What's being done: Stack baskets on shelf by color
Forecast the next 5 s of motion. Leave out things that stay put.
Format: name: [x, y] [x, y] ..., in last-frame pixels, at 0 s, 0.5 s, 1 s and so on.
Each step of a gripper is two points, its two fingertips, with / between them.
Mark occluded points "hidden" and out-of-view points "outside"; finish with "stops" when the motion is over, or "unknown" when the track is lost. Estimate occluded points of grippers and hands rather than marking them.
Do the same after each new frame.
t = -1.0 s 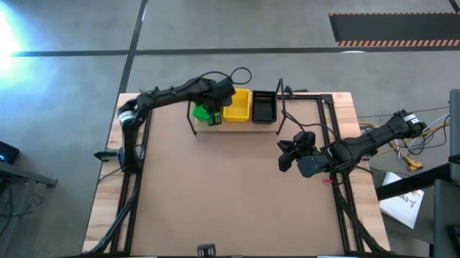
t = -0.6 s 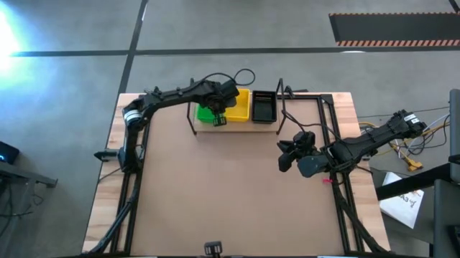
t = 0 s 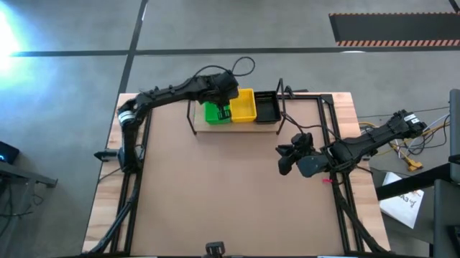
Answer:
robot's left gripper: [227, 99]/[227, 99] [219, 105]/[219, 105] [205, 109]/[205, 109] [212, 114]/[212, 114] [219, 120]/[219, 120] [221, 121]/[221, 121] [215, 128]/[215, 129] [190, 134]/[190, 134] [179, 139]/[179, 139] [183, 150]/[183, 150] [185, 151]/[185, 152]
robot's right gripper: [276, 147]/[278, 146] [276, 133]/[276, 132] [303, 126]/[303, 126] [312, 142]/[312, 142] [304, 149]/[304, 149] [295, 150]/[295, 150] [290, 150]/[290, 150] stops

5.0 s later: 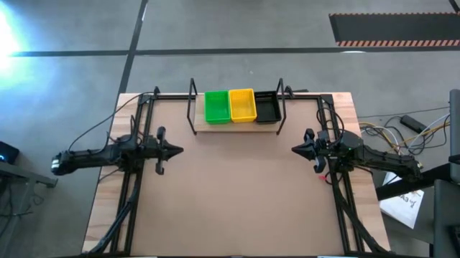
robot's right gripper: [290, 151]/[290, 151] [290, 151]/[290, 151] [291, 154]/[291, 154] [290, 154]/[290, 154] [290, 156]/[290, 156] [299, 175]/[299, 175] [298, 174]/[298, 174] [295, 160]/[295, 160] [292, 158]/[292, 158] stops

